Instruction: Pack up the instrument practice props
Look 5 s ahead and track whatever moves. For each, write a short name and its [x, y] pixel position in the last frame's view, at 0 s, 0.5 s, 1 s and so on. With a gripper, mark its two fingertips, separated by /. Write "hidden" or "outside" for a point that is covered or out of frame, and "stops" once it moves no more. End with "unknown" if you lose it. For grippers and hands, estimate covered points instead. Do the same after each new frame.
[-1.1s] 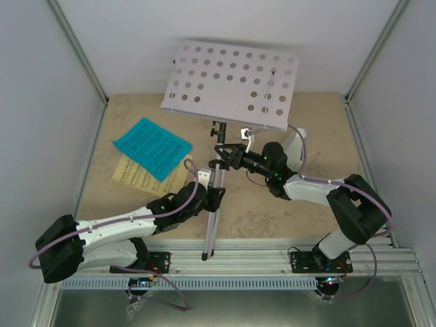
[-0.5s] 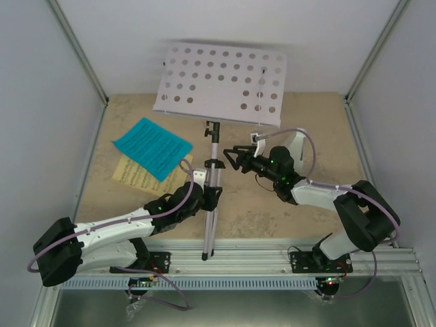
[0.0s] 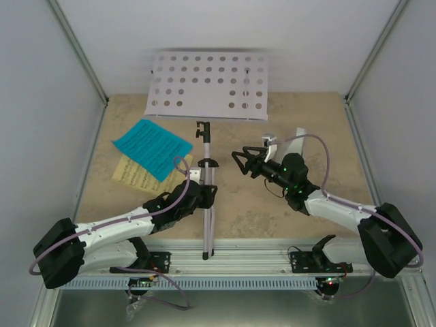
lilac perforated music stand: [206, 152] [202, 156] [201, 161] [205, 168] [218, 166] [230, 163] [238, 161] [238, 166] stops
robot's left gripper: [207, 187]/[217, 187] [204, 187]/[214, 186] [204, 188]/[214, 187] [207, 190]/[216, 189] [214, 190]/[224, 189] [222, 181]/[232, 181] [226, 178]/[239, 178] [224, 152]/[245, 155] [204, 137]/[227, 142] [119, 153]/[139, 140] [118, 161]/[140, 151]
robot's right gripper: [233, 153]/[244, 148] [251, 154]/[262, 147] [263, 160]/[277, 152] [267, 165]/[282, 157] [272, 167]/[289, 160] [276, 169]/[296, 162] [276, 171]/[296, 163] [275, 170]/[295, 162] [272, 144]/[297, 135] [337, 145]/[360, 155] [312, 154]/[338, 157]

